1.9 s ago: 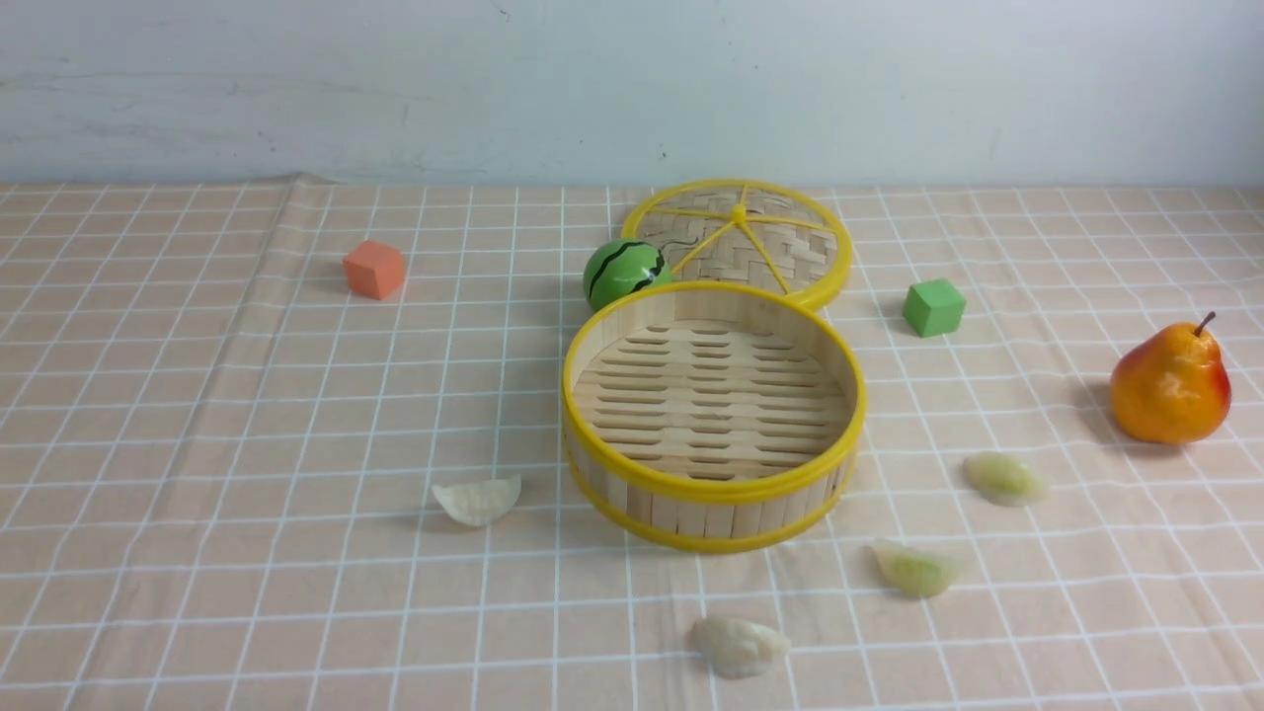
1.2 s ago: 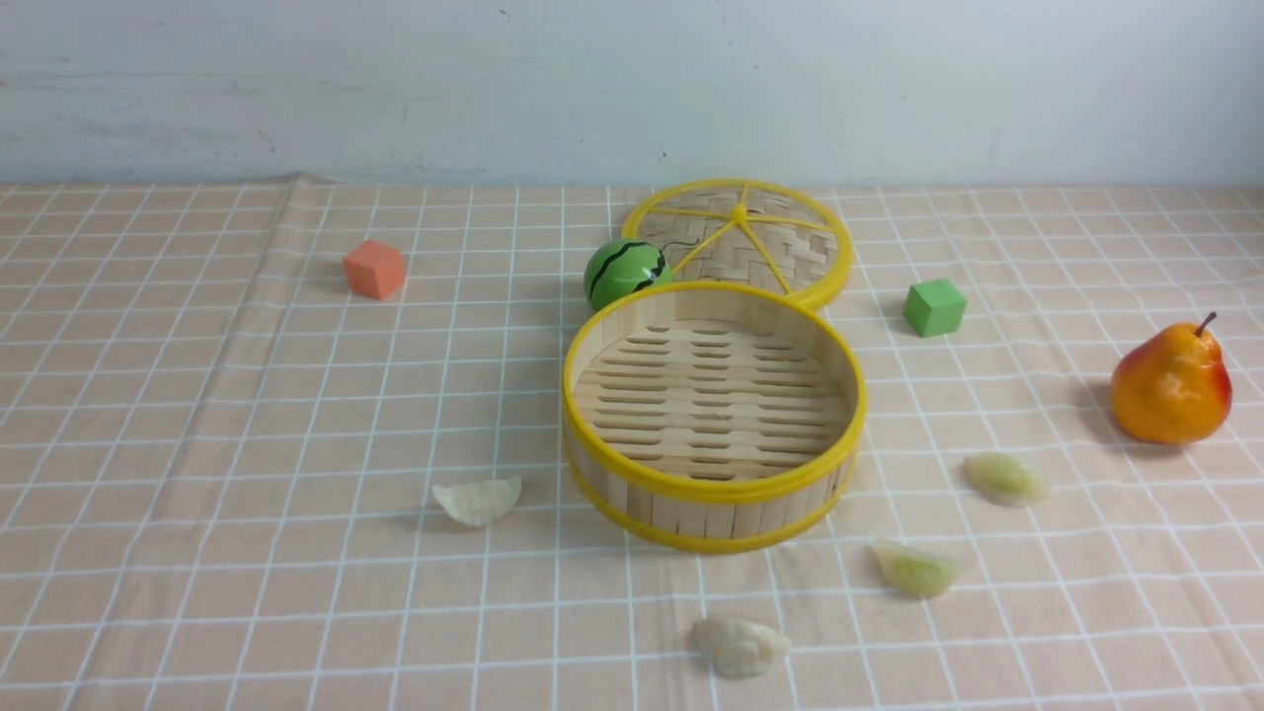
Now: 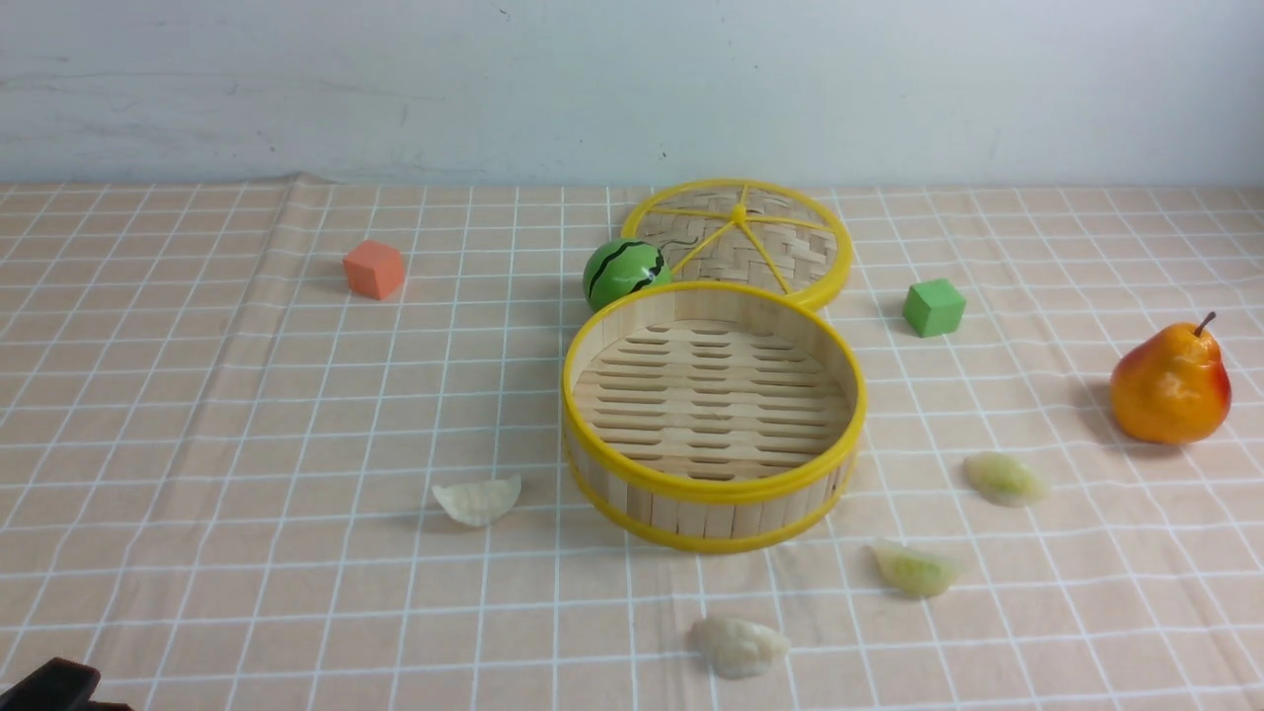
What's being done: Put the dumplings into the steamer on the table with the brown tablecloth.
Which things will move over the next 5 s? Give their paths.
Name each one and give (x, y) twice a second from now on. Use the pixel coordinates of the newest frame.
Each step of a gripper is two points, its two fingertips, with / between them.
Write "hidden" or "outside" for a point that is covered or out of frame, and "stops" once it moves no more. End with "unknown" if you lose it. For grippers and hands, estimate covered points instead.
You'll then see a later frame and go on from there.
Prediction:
white dumpling: (478, 500) (478, 500) (478, 500) (478, 500) (478, 500) (472, 473) (462, 428) (688, 370) hidden (739, 377) hidden
robot's left gripper: outside/(90, 681) (60, 593)/(65, 585) (68, 574)/(68, 574) (292, 465)/(319, 476) (419, 487)/(464, 534) (465, 479)/(501, 528) (441, 452)/(472, 475) (727, 311)/(768, 322) (719, 362)/(765, 374) (748, 315)/(835, 353) (751, 580)/(770, 656)
robot's right gripper: outside outside (1144, 660)/(1145, 660) outside outside outside outside outside outside outside outside

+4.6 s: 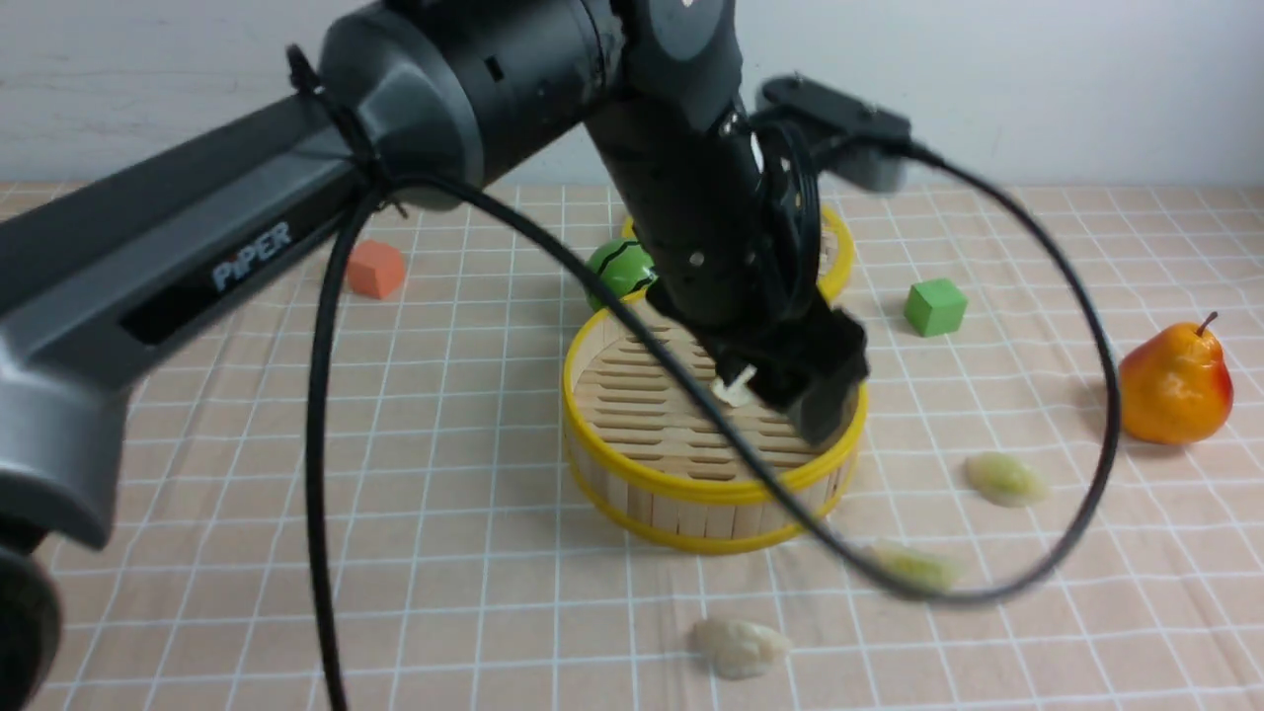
white dumpling: (739, 646) (739, 646) (739, 646) (701, 429) (630, 359) (650, 363) stops
pale green dumpling: (914, 571) (914, 571) (914, 571) (914, 571) (914, 571) (914, 571) (914, 571) (914, 571) (922, 568) hidden (681, 434)
robot's left gripper: (750, 371)/(826, 428) (751, 585)/(767, 655) (733, 640)/(743, 680) (713, 424)/(746, 447) (626, 345)/(658, 349) (611, 352)/(672, 360) (527, 160)/(548, 164) (342, 134)/(342, 134) (147, 538)/(147, 538) (90, 557)/(90, 557) (94, 559)/(94, 559)
robot's right gripper: outside outside outside outside outside outside (1176, 494)/(1176, 494) (972, 579)/(987, 553) (907, 604)/(931, 546) (858, 459)/(880, 439) (669, 440)/(695, 427)

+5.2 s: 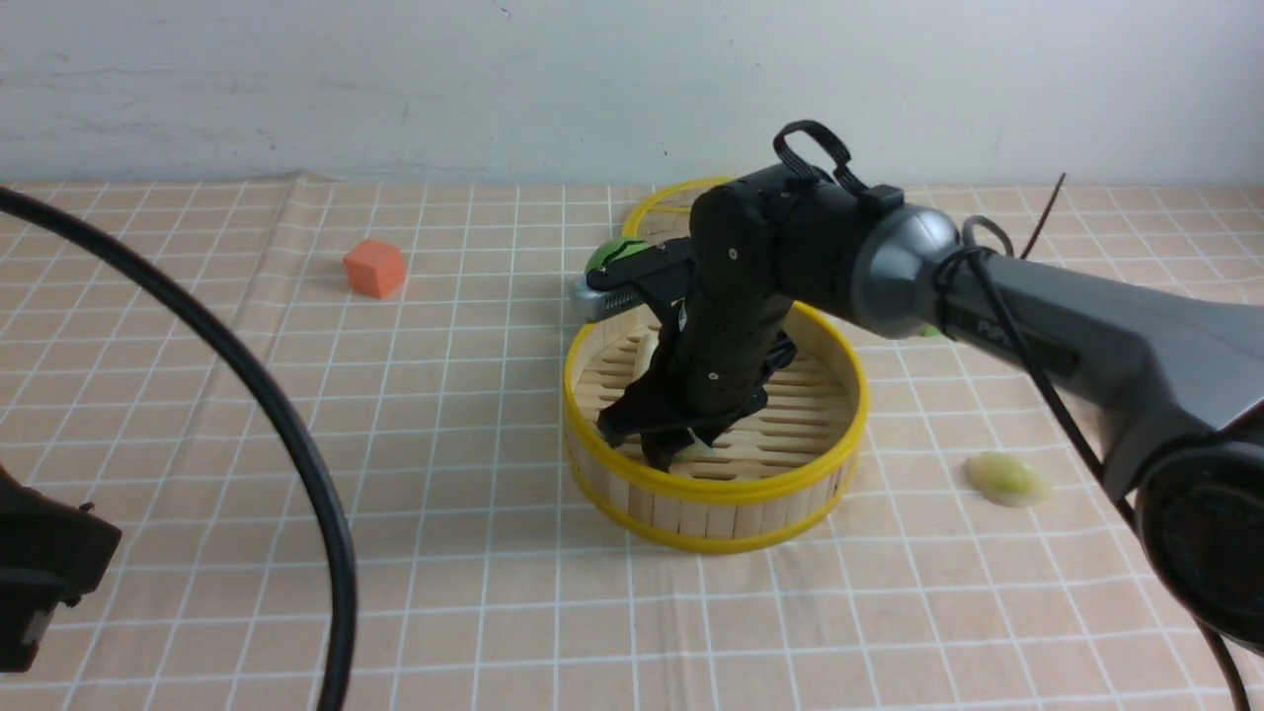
pale green dumpling: (1003, 478) (1003, 478) (1003, 478) (1008, 468) (805, 398) (753, 424) (752, 434) stops
robot's left gripper: (94, 559)/(94, 559) (86, 554)/(86, 554) (86, 554)/(86, 554) (86, 554)/(86, 554) (86, 554)/(86, 554) (72, 552)/(74, 553) outside outside outside stops
robot's right gripper: (657, 456)/(701, 436) (759, 293)/(835, 247) (1008, 461)/(1077, 419) (993, 489)/(1021, 468) (778, 361)/(804, 342) (731, 443)/(767, 419) (753, 303)/(799, 280) (895, 251)/(895, 251) (1168, 396)/(1168, 395) (1197, 479)/(1198, 477) outside

